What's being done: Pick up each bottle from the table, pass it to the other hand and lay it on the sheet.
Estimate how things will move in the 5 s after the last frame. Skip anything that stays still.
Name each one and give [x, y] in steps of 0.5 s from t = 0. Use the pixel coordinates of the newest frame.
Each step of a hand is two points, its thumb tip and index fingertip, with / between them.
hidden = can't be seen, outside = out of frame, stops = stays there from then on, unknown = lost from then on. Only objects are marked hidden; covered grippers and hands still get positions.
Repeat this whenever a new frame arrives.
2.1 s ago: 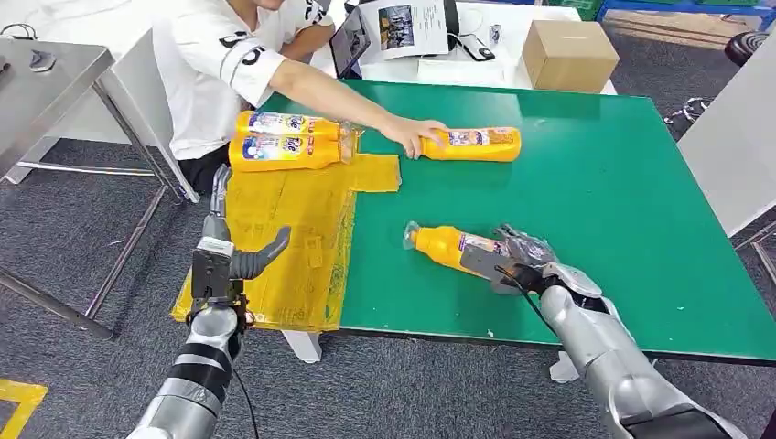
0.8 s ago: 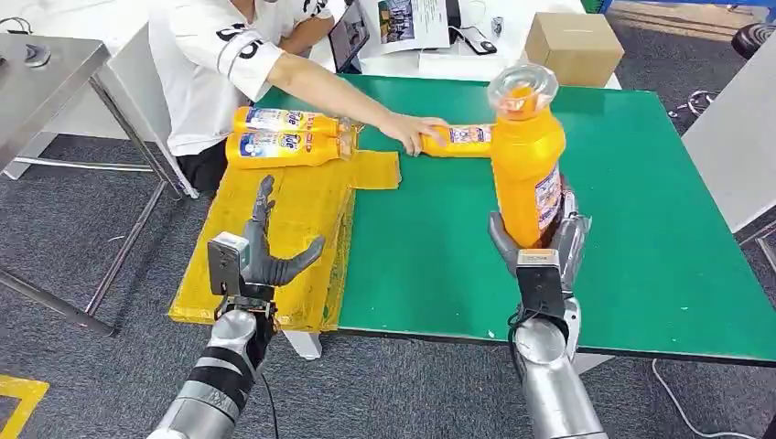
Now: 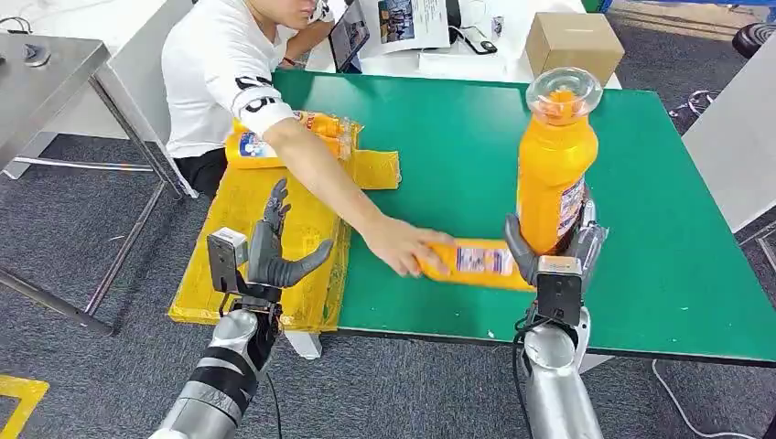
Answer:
orange detergent bottle: [554, 171] [514, 198] [455, 217] [396, 239] [354, 260] [351, 270] [351, 274] [353, 277] [350, 274] [326, 255] [297, 234]
orange detergent bottle: [474, 263] [475, 281] stops
left robot hand: [330, 243]/[284, 179] [349, 264]/[325, 190] [366, 278]/[347, 193] [377, 287]/[360, 201] [377, 293]/[361, 210] [374, 299]/[362, 217] [377, 301]/[365, 220] [381, 303]/[372, 232] [376, 298]/[365, 233] [353, 265]/[322, 221] [325, 238]/[282, 199]
right robot hand: [510, 218]/[583, 187] [480, 245]/[543, 218] [432, 267]/[486, 230] [387, 292]/[432, 250] [350, 319]/[390, 264] [345, 324]/[383, 268] [343, 327]/[381, 273] [343, 327]/[383, 277] [339, 326]/[380, 273] [333, 318]/[365, 244] [358, 306]/[370, 231]
human hand on the left: [452, 240]/[447, 270] [461, 245]/[453, 267] [267, 21]/[273, 34] [230, 34]/[242, 50] [194, 86]/[208, 99] [226, 177]/[219, 196] stops

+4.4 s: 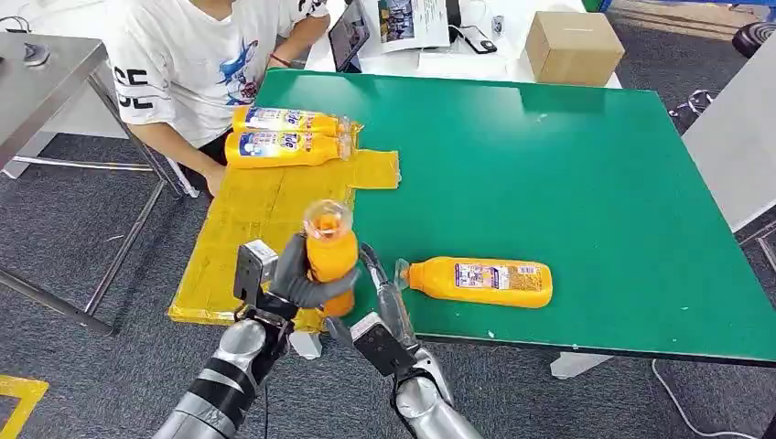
orange detergent bottle: [332, 260] [303, 238] [274, 217] [263, 192] [263, 243] [257, 252] [262, 246] [267, 243] [266, 247] [264, 252] [268, 239]
left robot hand: [359, 270]/[330, 226] [331, 244]/[290, 204] [303, 217]/[250, 182] [290, 203]/[251, 148] [291, 260]/[309, 218] [286, 272]/[304, 232] [288, 266]/[304, 225] [290, 260]/[303, 221] [282, 241]/[280, 198] [242, 201]/[192, 151] [211, 188]/[122, 138]
right robot hand: [329, 320]/[364, 246] [353, 309]/[369, 233] [377, 297]/[375, 221] [400, 262]/[401, 207] [439, 269]/[460, 171] [439, 274]/[456, 177] [431, 279]/[445, 182] [426, 281]/[437, 186] [423, 282]/[431, 189] [404, 281]/[418, 197] [394, 280]/[420, 210]
human hand on the left: [226, 177]/[219, 196] [226, 177]/[219, 196] [226, 177]/[219, 196] [226, 177]/[219, 196] [222, 177]/[216, 196] [222, 177]/[216, 196] [222, 177]/[216, 196] [223, 178]/[217, 197] [220, 176]/[212, 196] [221, 191]/[214, 211] [233, 213]/[227, 236]

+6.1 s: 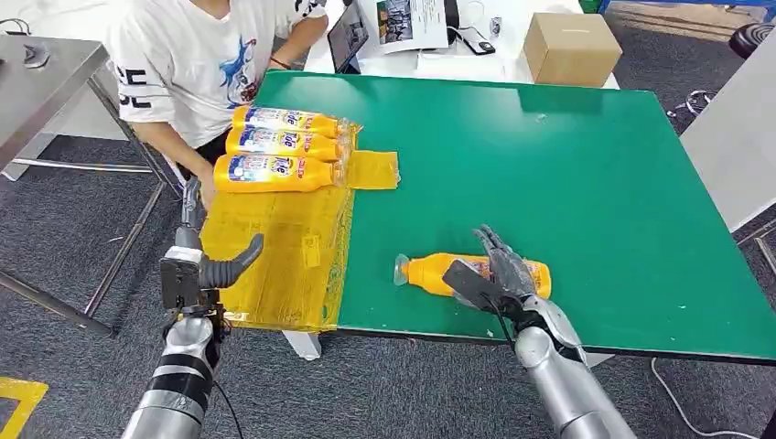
orange detergent bottle: [475, 278] [479, 266] [480, 264] [479, 266] [494, 233] [508, 200] [508, 181] [448, 218] [389, 255] [352, 280] [349, 286]
left robot hand: [259, 236]/[194, 179] [269, 236]/[207, 181] [272, 240]/[213, 183] [278, 235]/[221, 179] [297, 243]/[246, 183] [316, 250]/[272, 186] [334, 260]/[298, 192] [351, 280]/[328, 205] [367, 301]/[358, 218] [375, 313]/[377, 229] [370, 312]/[380, 238]
right robot hand: [458, 295]/[480, 228] [470, 290]/[484, 223] [478, 290]/[489, 226] [492, 296]/[489, 234] [493, 266]/[514, 211] [494, 237]/[539, 188] [485, 222]/[546, 177] [435, 264]/[484, 211] [386, 307]/[421, 246] [354, 333]/[381, 268] [349, 337]/[377, 270]

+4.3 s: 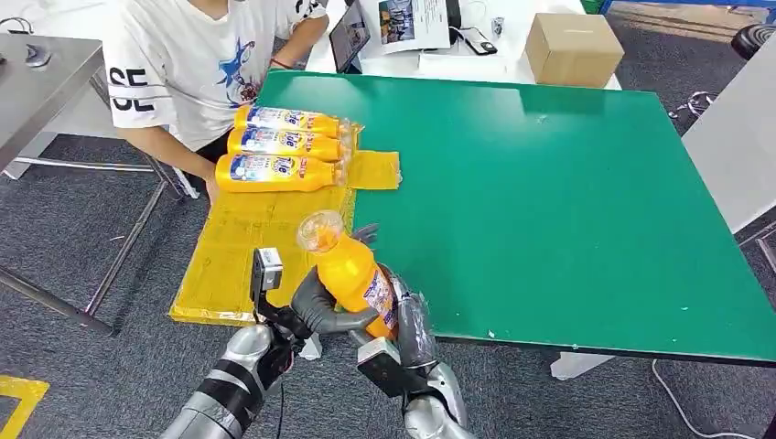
orange detergent bottle: [353, 278] [350, 284] [346, 288] [342, 285] [329, 256] [318, 243] [267, 214] [256, 228] [257, 249] stops
left robot hand: [377, 313]/[376, 226] [372, 312]/[379, 235] [365, 312]/[374, 246] [364, 308]/[366, 253] [356, 274]/[337, 229] [346, 257]/[319, 216] [294, 241]/[290, 187] [282, 253]/[290, 207] [283, 269]/[298, 233] [285, 265]/[300, 229] [288, 262]/[303, 225]
right robot hand: [356, 332]/[383, 267] [351, 335]/[379, 269] [346, 337]/[373, 270] [339, 333]/[376, 264] [341, 309]/[384, 234] [365, 292]/[390, 216] [412, 278]/[437, 190] [439, 275]/[466, 178] [452, 276]/[480, 174] [439, 279]/[461, 181] [426, 282]/[442, 189]

